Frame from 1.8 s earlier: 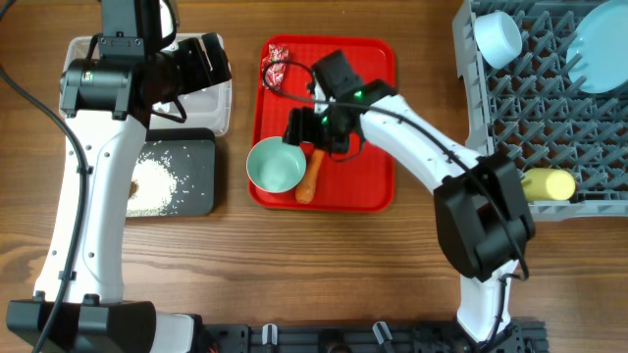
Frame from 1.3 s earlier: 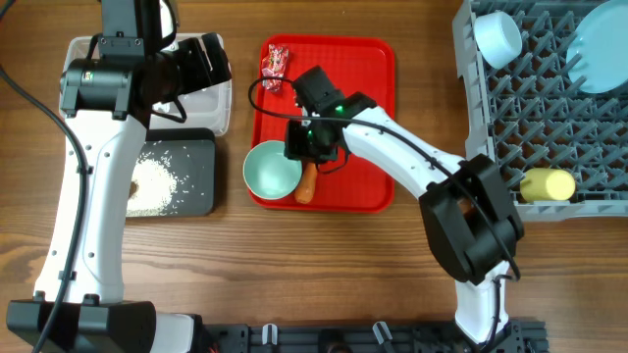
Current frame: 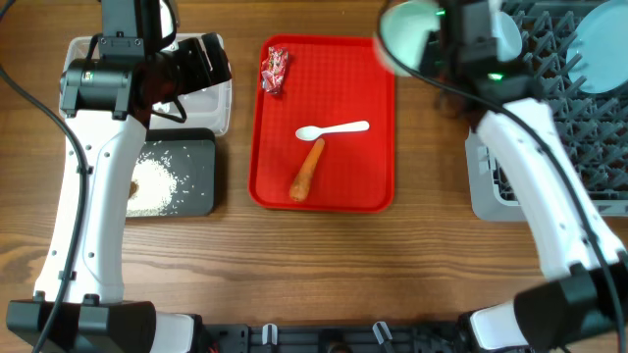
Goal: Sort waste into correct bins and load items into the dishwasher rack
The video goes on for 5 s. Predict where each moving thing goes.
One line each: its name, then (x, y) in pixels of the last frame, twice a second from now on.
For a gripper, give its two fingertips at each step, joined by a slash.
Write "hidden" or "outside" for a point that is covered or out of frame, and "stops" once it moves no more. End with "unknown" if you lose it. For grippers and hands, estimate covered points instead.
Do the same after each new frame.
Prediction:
mint green bowl: (409, 37) (592, 41) (570, 66) (548, 76) (528, 92) (509, 112) (505, 116) stops
robot's right gripper: (469, 41)/(470, 41) (600, 46)/(601, 46) (573, 58)/(573, 58) (553, 84)/(554, 84) (498, 93)/(534, 79) (464, 84)/(506, 70) (359, 87)/(400, 74) (341, 124)/(370, 108) (338, 131)/(358, 112) (336, 135)/(348, 120) (345, 130)/(347, 128)

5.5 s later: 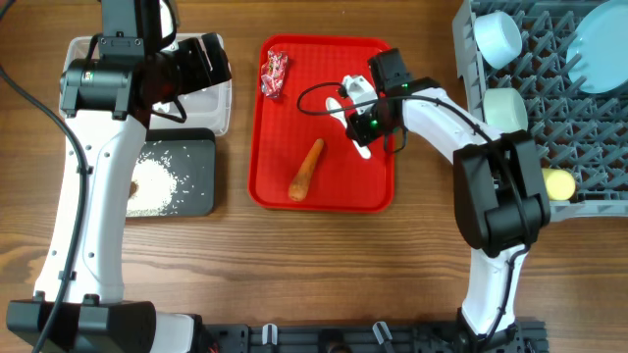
white plastic spoon: (348, 127) (390, 106) (489, 129) (587, 151) (592, 156) (586, 161) (580, 169) stops
robot's left gripper: (172, 74)/(224, 58) (172, 74)/(224, 58) (172, 74)/(224, 58) (172, 74)/(224, 58) (172, 74)/(224, 58) (172, 74)/(224, 58) (172, 74)/(224, 58) (172, 74)/(224, 58) (185, 67)/(234, 49) (300, 125)/(340, 132) (288, 163)/(324, 172)
robot's right gripper: (352, 135)/(355, 133) (387, 86)/(391, 85) (527, 87)/(532, 89) (590, 151)/(592, 157) (602, 152)/(601, 158) (609, 137)/(611, 157) (567, 95)/(583, 118) (470, 64)/(512, 74) (490, 71)/(533, 87) (513, 76)/(554, 100) (514, 78)/(556, 103)

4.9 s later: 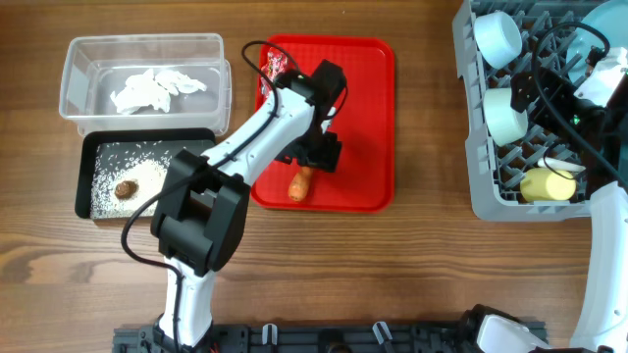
orange carrot: (306, 171) (306, 173) (305, 175) (290, 155) (182, 155) (146, 162) (166, 173) stops
red candy wrapper: (274, 76) (274, 76) (274, 76) hidden (270, 109) (270, 109) (270, 109) hidden hidden hidden hidden
robot's left gripper: (293, 162)/(327, 170) (295, 177)/(319, 182) (305, 181)/(310, 182) (287, 158)/(293, 159) (179, 157)/(187, 155) (149, 168)/(155, 164) (149, 183)/(171, 166) (156, 113)/(190, 94) (254, 109)/(300, 113) (259, 118)/(294, 122) (264, 123)/(287, 125)

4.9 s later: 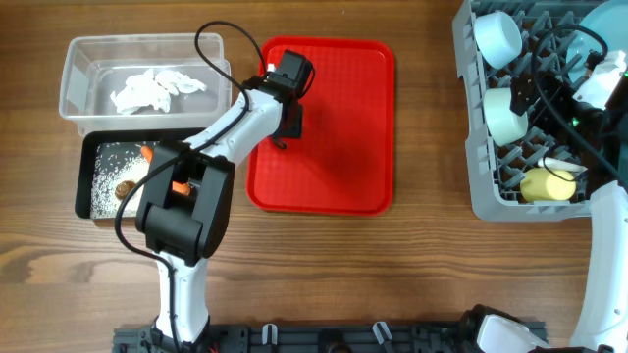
red candy wrapper: hidden hidden hidden (170, 24) (160, 61) (158, 69) stops
robot's left gripper: (263, 123)/(288, 126) (276, 126)/(277, 126) (273, 127)/(273, 127) (202, 50)/(202, 50) (141, 80)/(184, 62) (152, 60)/(204, 44) (148, 56)/(201, 39) stops
robot's right gripper: (514, 83)/(556, 108) (514, 83)/(556, 108) (514, 83)/(556, 108) (513, 84)/(555, 109) (513, 85)/(555, 110) (514, 86)/(563, 103) (518, 153)/(585, 160) (509, 156)/(577, 158) (452, 164)/(507, 157) (448, 179)/(495, 180) (452, 177)/(498, 179)

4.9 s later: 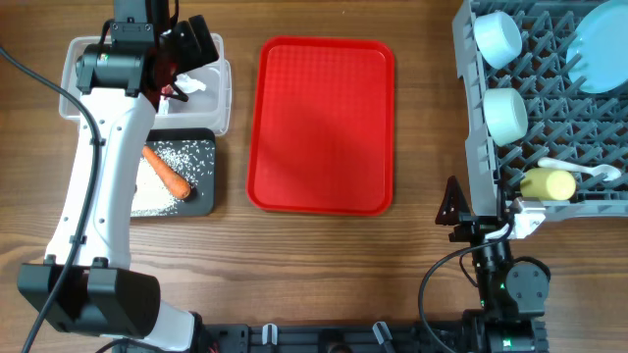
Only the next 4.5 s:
robot's left gripper: (148, 57)/(201, 39) (148, 57)/(201, 39) (149, 63)/(202, 46) (162, 81)/(213, 66) (164, 175)/(210, 165) (149, 195)/(194, 182) stops

